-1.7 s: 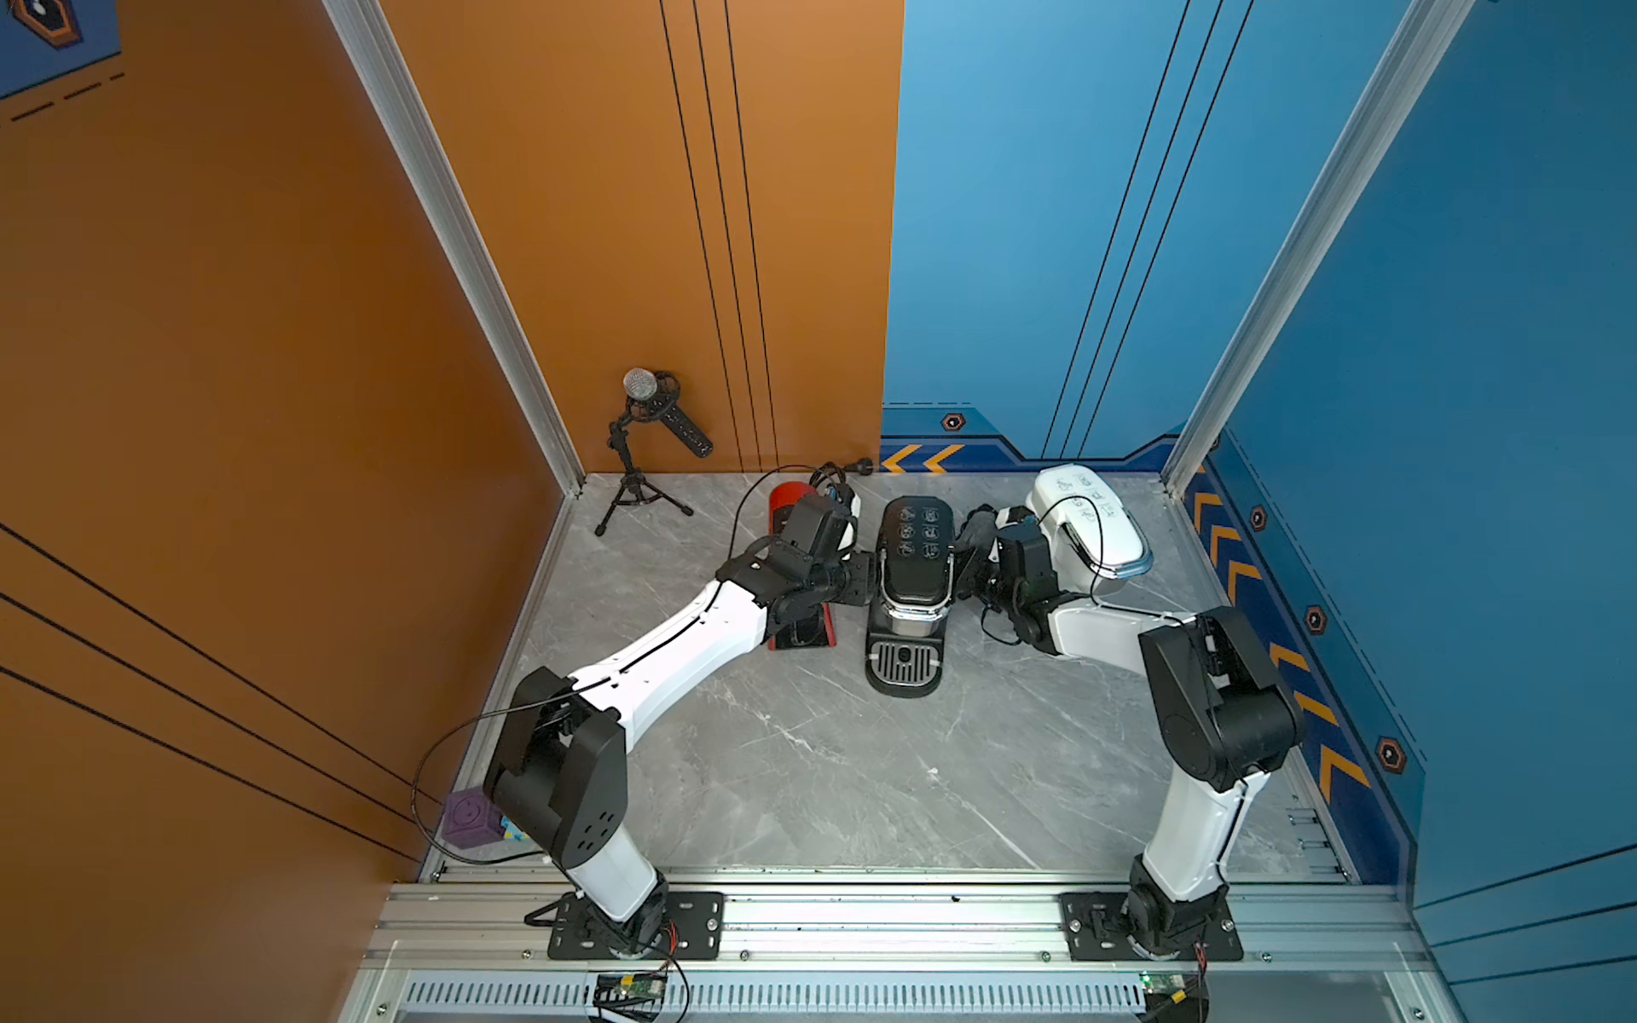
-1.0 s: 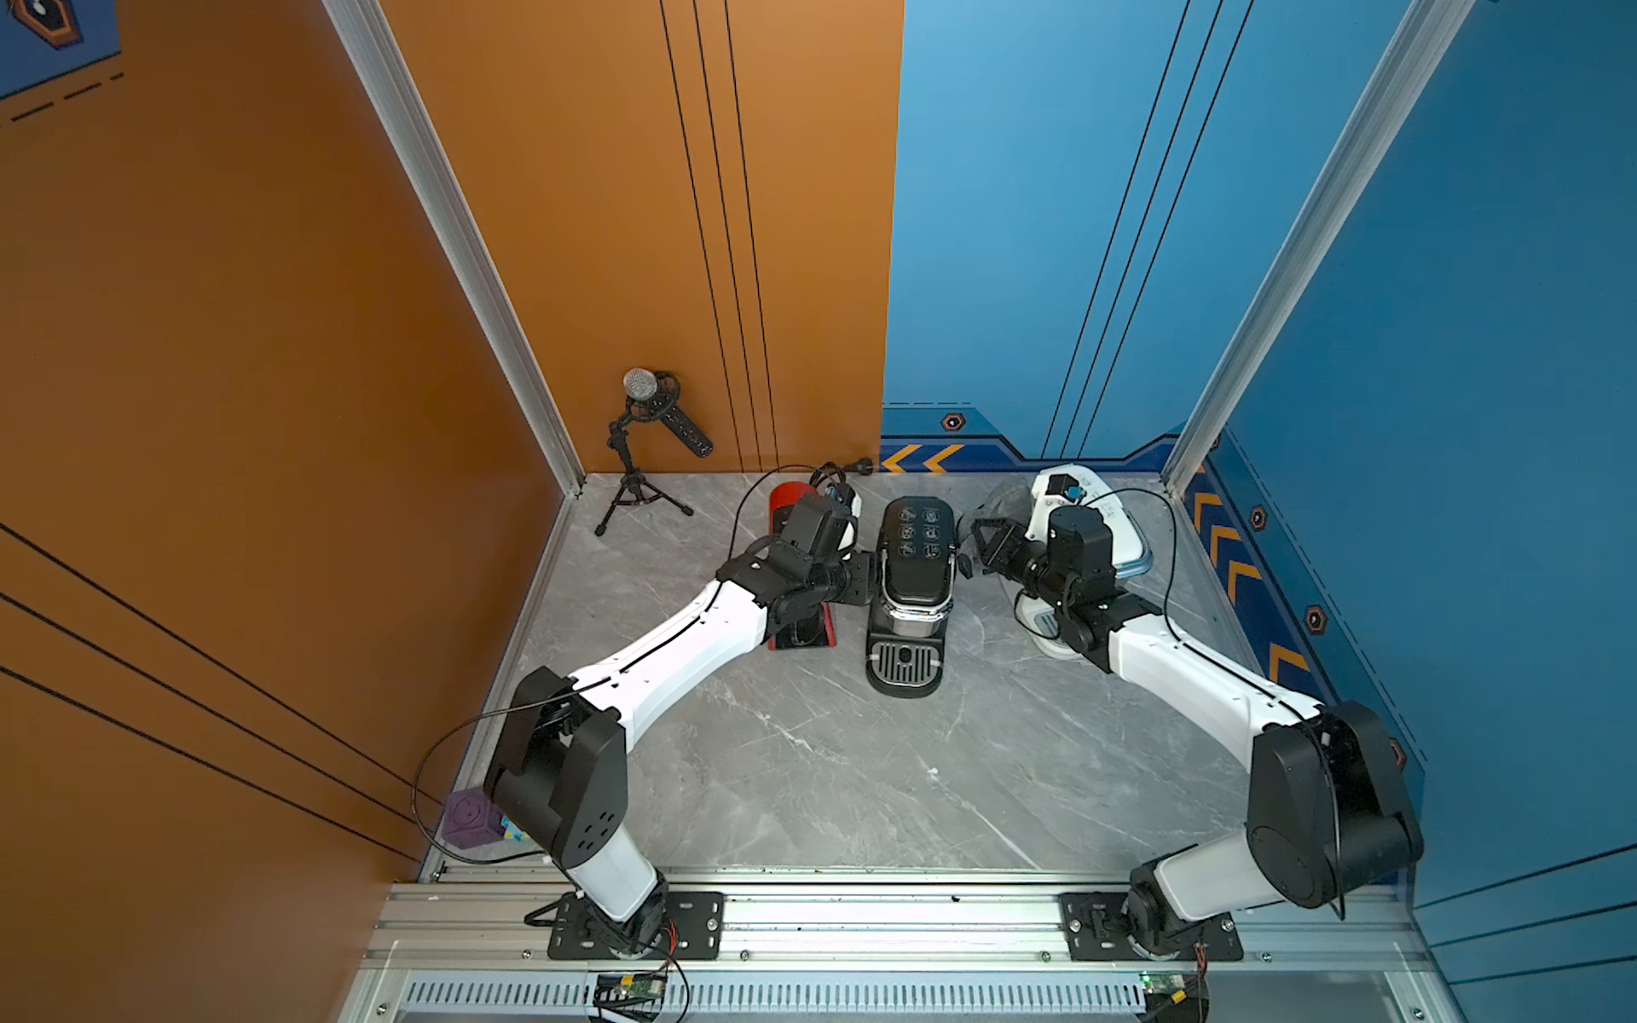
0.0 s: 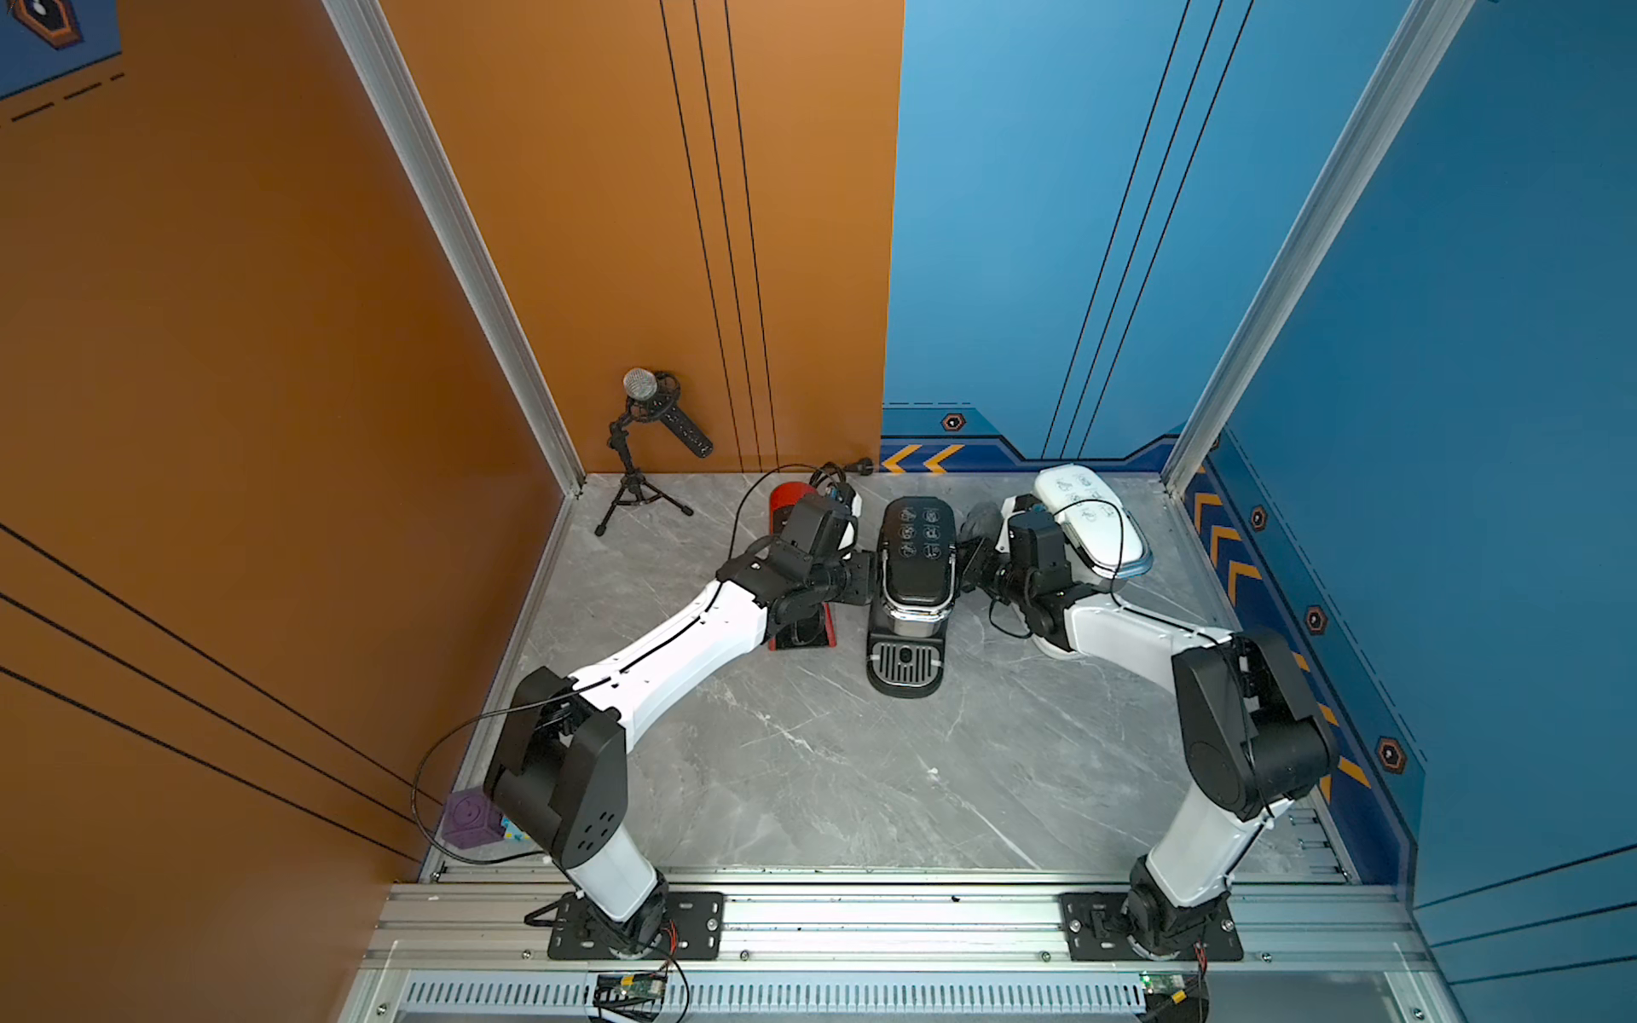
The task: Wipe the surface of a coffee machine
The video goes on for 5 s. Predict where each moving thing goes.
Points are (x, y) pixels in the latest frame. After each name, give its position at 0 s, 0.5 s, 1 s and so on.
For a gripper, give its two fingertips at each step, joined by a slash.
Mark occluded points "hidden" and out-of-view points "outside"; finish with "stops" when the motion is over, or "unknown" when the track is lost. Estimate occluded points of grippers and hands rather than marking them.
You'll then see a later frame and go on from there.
black coffee machine: (911, 591) (916, 592) (918, 593) (918, 593) (918, 593) (905, 620) stops
grey cloth: (977, 537) (977, 522) (967, 503) (944, 479) (948, 485) (933, 517) (931, 522) (938, 501) (932, 500) (907, 510) (921, 529)
robot's right gripper: (955, 547)/(966, 553) (974, 504)/(983, 511) (935, 473)/(943, 480) (918, 480)/(924, 486) (922, 505)/(929, 510) (910, 551)/(919, 554) (908, 551)/(917, 555) (929, 508)/(935, 513) (919, 512)/(926, 517) (888, 539)/(896, 543) (896, 578)/(904, 581)

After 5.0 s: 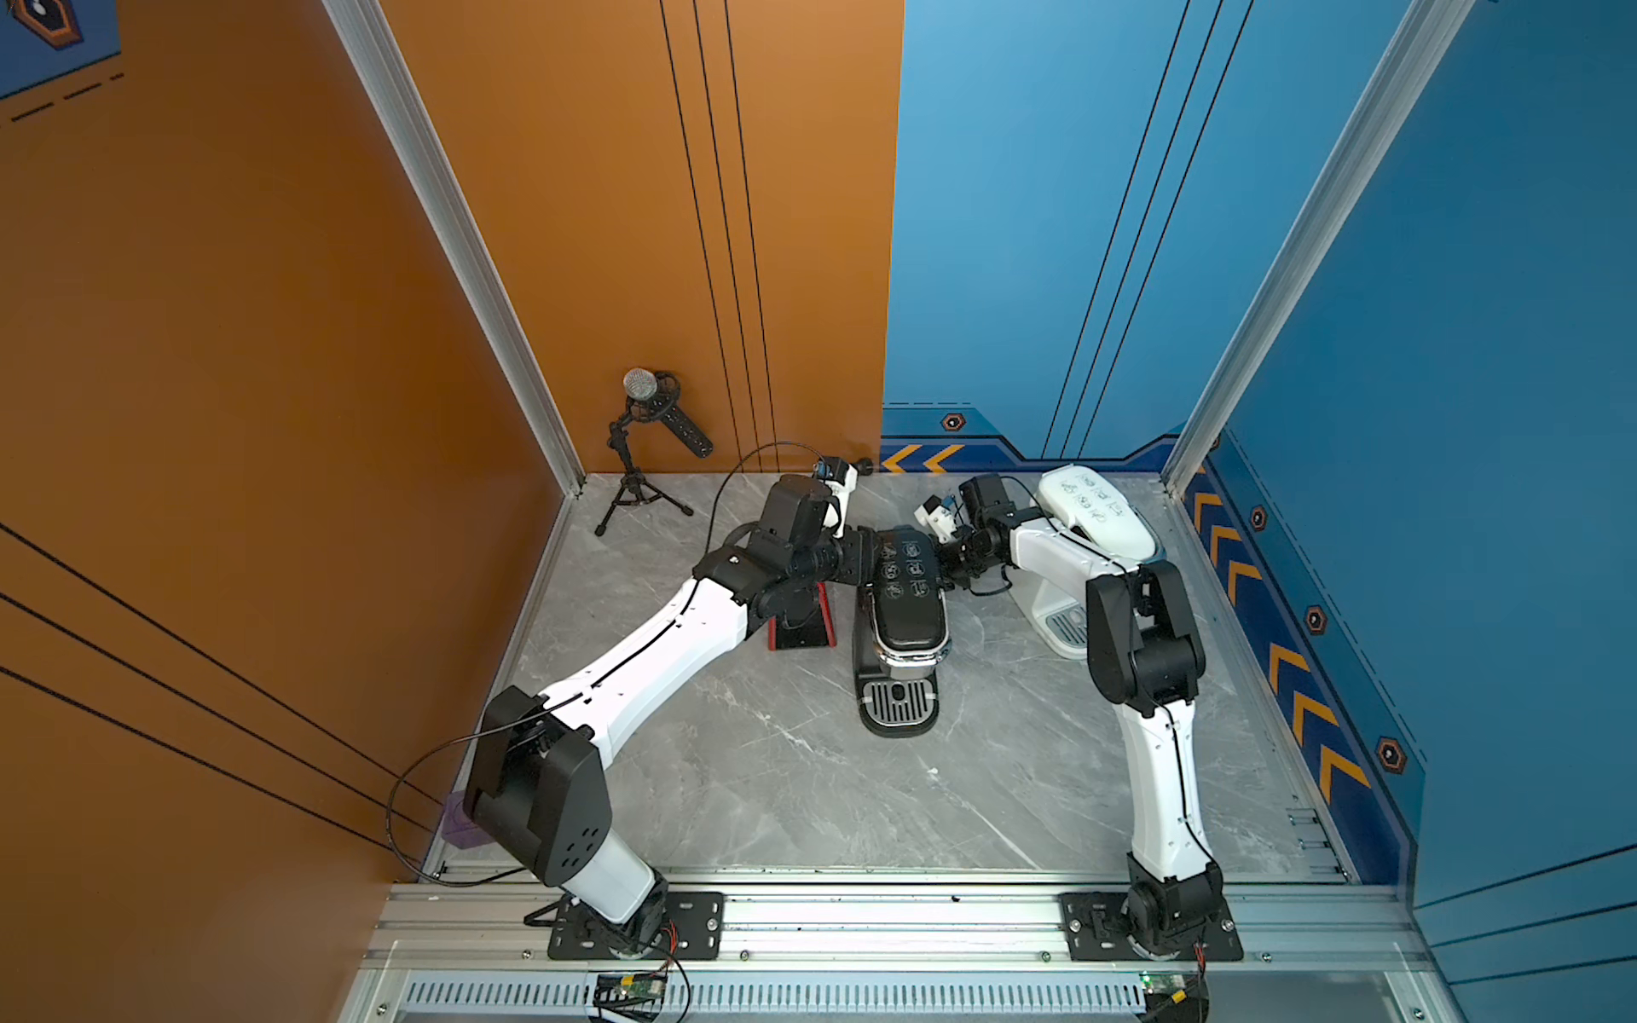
grey cloth: (921, 532) (928, 494) (923, 506) (919, 520) (922, 509) (922, 499) (904, 539) (894, 558) (897, 556) (841, 547) (808, 598)
robot's left gripper: (852, 539)/(883, 544) (854, 537)/(885, 542) (854, 537)/(885, 541) (852, 537)/(884, 542) (846, 545)/(877, 549) (831, 568)/(863, 575) (833, 552)/(863, 561) (882, 549)/(911, 550) (904, 548)/(913, 548) (856, 533)/(857, 532) (806, 567)/(809, 567)
robot's right gripper: (896, 577)/(904, 581) (912, 526)/(919, 529) (903, 541)/(909, 545) (899, 579)/(907, 582) (906, 528)/(913, 531) (905, 513)/(913, 514) (897, 563)/(904, 558) (881, 585)/(889, 576) (886, 581)/(894, 572) (896, 581)/(922, 558) (902, 580)/(930, 558)

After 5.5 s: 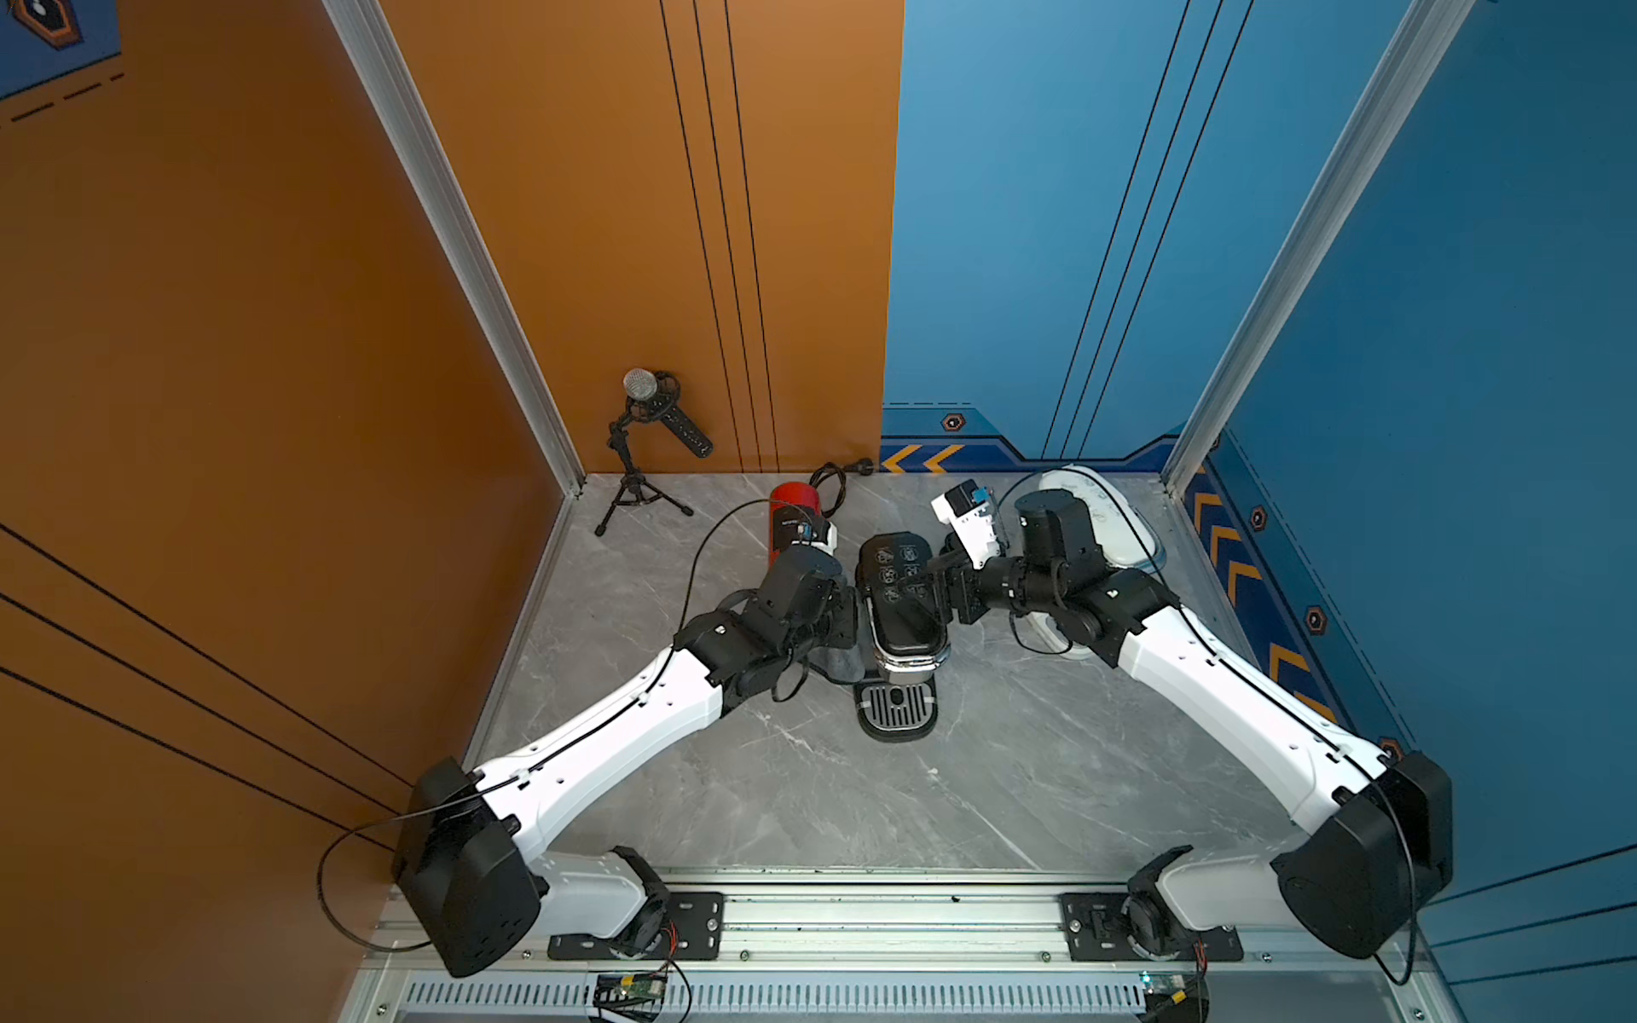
black coffee machine: (898, 632) (905, 632) (920, 632) (929, 632) (930, 632) (932, 632) (934, 632) (938, 631) (944, 629) (946, 625) (957, 608)
grey cloth: (836, 637) (844, 644) (857, 676) (864, 692) (864, 684) (867, 685) (870, 691) (883, 665) (883, 690) (887, 697) (893, 657)
robot's left gripper: (841, 597)/(846, 597) (847, 592)/(851, 592) (861, 647)/(864, 647) (870, 663)/(873, 663) (869, 642)/(873, 642) (875, 634)/(879, 633) (873, 649)/(876, 648) (878, 611)/(881, 610) (886, 658)/(890, 657) (885, 660)/(888, 659) (900, 622)/(903, 622)
robot's right gripper: (899, 586)/(929, 567) (909, 574)/(939, 558) (915, 574)/(947, 564) (928, 572)/(962, 570) (940, 575)/(976, 575) (943, 575)/(980, 576) (946, 565)/(981, 567) (947, 561)/(981, 564) stops

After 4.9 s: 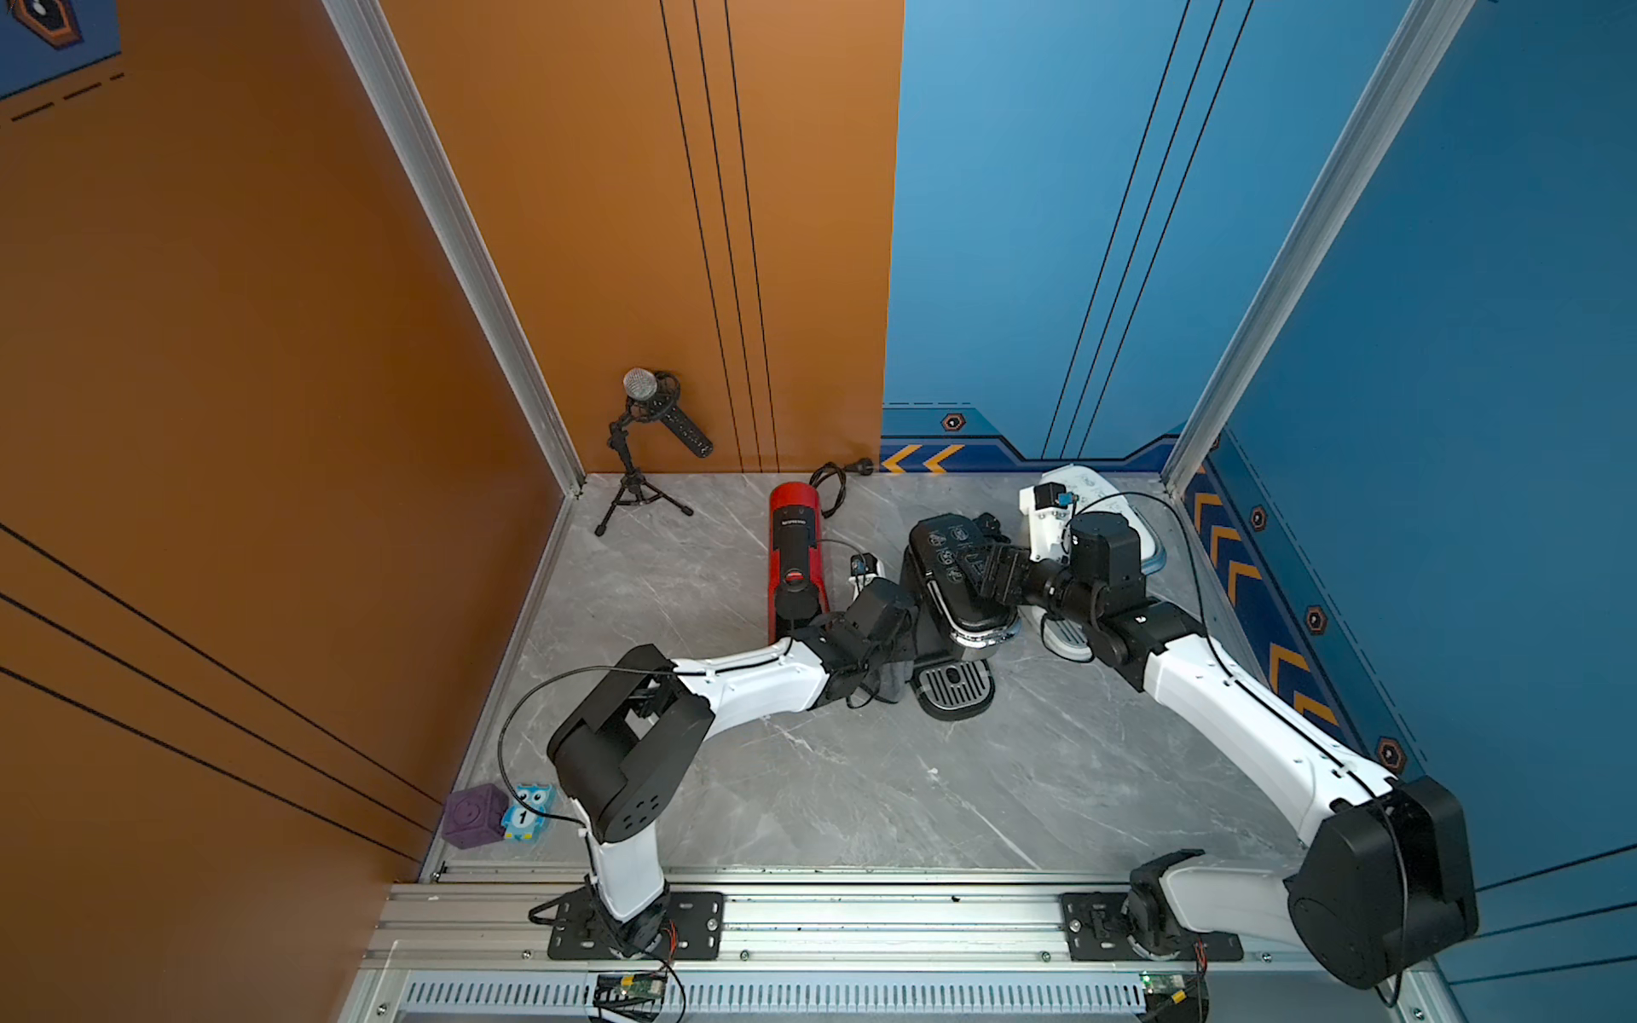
robot's left gripper: (899, 625)/(903, 625) (911, 563)/(915, 563) (916, 567)/(919, 566) (901, 621)/(905, 621) (911, 640)/(914, 640) (912, 599)/(916, 599) (905, 622)/(909, 622) (903, 601)/(906, 601) (904, 582)/(907, 581) (904, 592)/(908, 592) (910, 648)/(913, 648)

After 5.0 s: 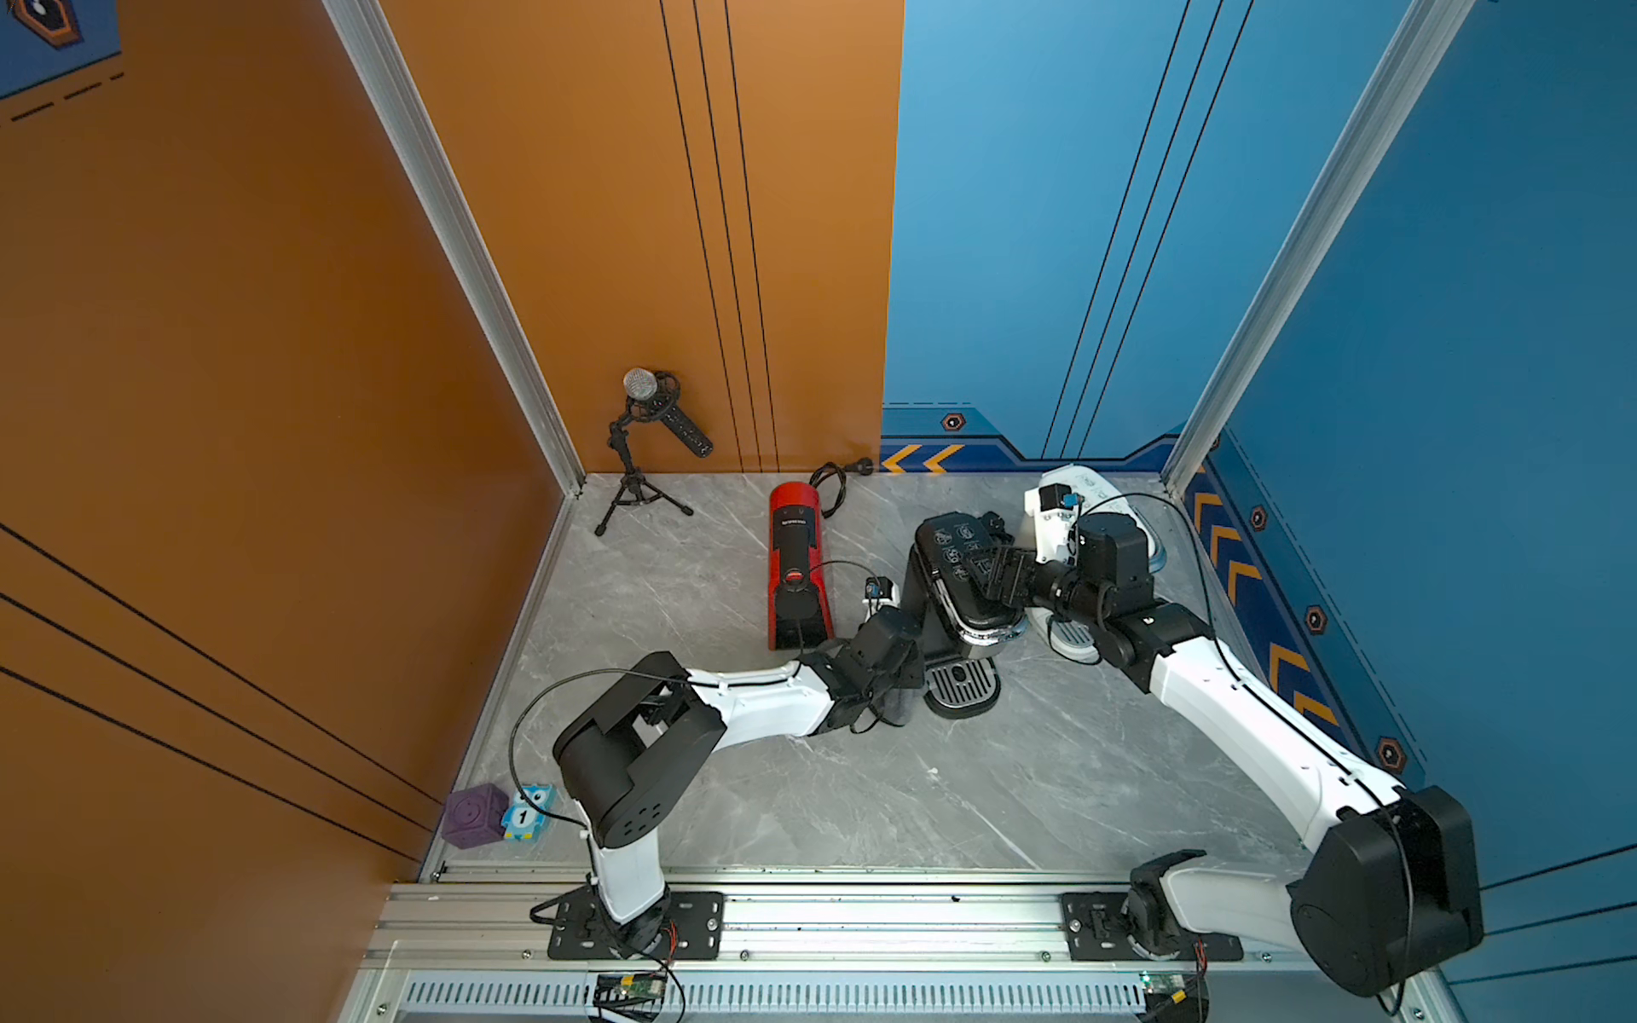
black coffee machine: (964, 606) (964, 606) (963, 607) (961, 608) (959, 609) (977, 642) (987, 657) (990, 662) (997, 667) stops
grey cloth: (903, 685) (900, 647) (903, 604) (905, 562) (908, 519) (910, 585) (911, 619) (921, 568) (918, 605) stops
robot's left gripper: (910, 648)/(913, 648) (908, 602)/(911, 602) (906, 502)/(909, 502) (906, 485)/(908, 485) (934, 501)/(936, 500) (946, 557)/(948, 557) (950, 601)/(952, 602) (947, 551)/(950, 552) (947, 607)/(949, 607) (941, 603)/(944, 603) (933, 588)/(936, 589)
robot's right gripper: (963, 558)/(998, 560) (963, 558)/(998, 560) (963, 558)/(998, 561) (967, 560)/(1001, 563) (970, 562)/(1005, 564) (973, 562)/(1008, 565) (974, 566)/(1009, 568) (976, 567)/(1012, 569) (982, 567)/(1018, 570) (986, 565)/(1022, 568) (996, 572)/(1032, 576)

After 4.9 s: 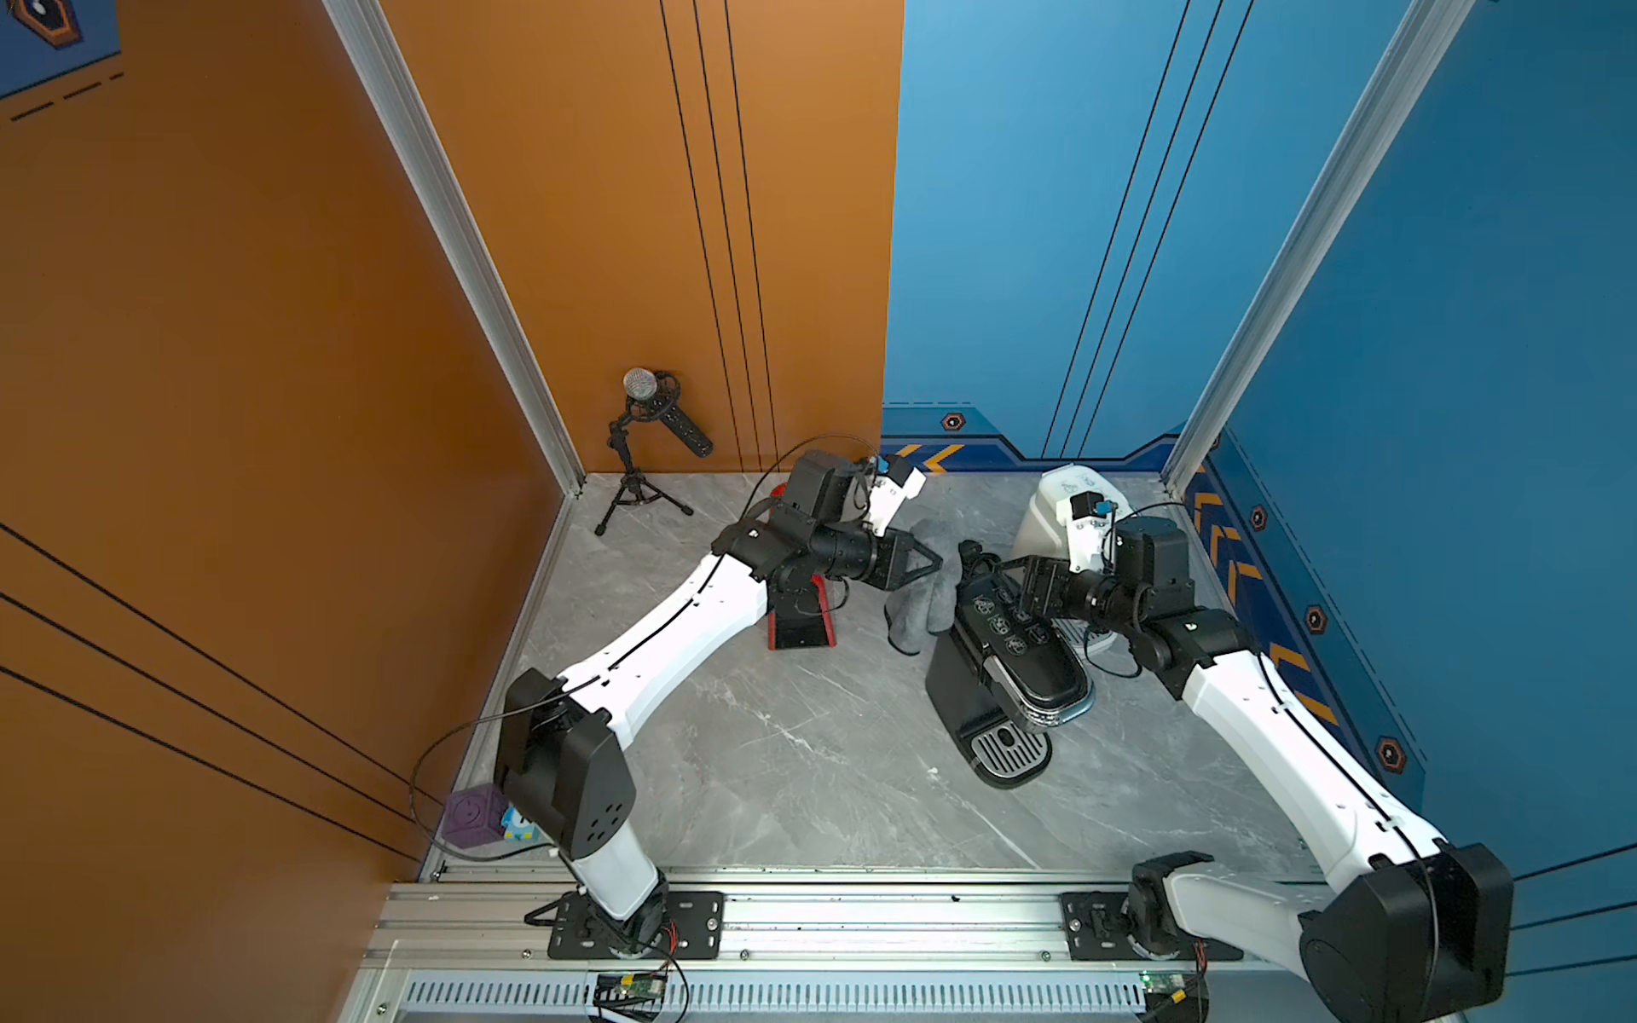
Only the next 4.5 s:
black coffee machine: (1003, 670) (1003, 670) (1003, 670) (1003, 670) (1003, 670) (1003, 670) (1005, 668) (1011, 672) (1017, 646) (1004, 635)
grey cloth: (921, 588) (921, 643) (932, 644) (946, 674) (962, 724) (991, 744) (1040, 767) (1049, 758) (1016, 728) (977, 719)
robot's left gripper: (938, 565)/(940, 566) (917, 628)/(920, 629) (946, 592)/(948, 594) (951, 582)/(954, 584) (902, 583)/(921, 589) (913, 637)/(935, 644) (933, 669)/(956, 678) (932, 670)/(958, 678) (929, 670)/(955, 674) (922, 640)/(947, 641)
robot's right gripper: (995, 570)/(1031, 573) (995, 577)/(1028, 576) (940, 627)/(965, 604) (932, 616)/(936, 612) (965, 732)/(969, 728) (992, 753)/(997, 751) (1049, 762)/(1054, 763) (1038, 758)/(1043, 762) (999, 703)/(1002, 707) (974, 716)/(978, 719)

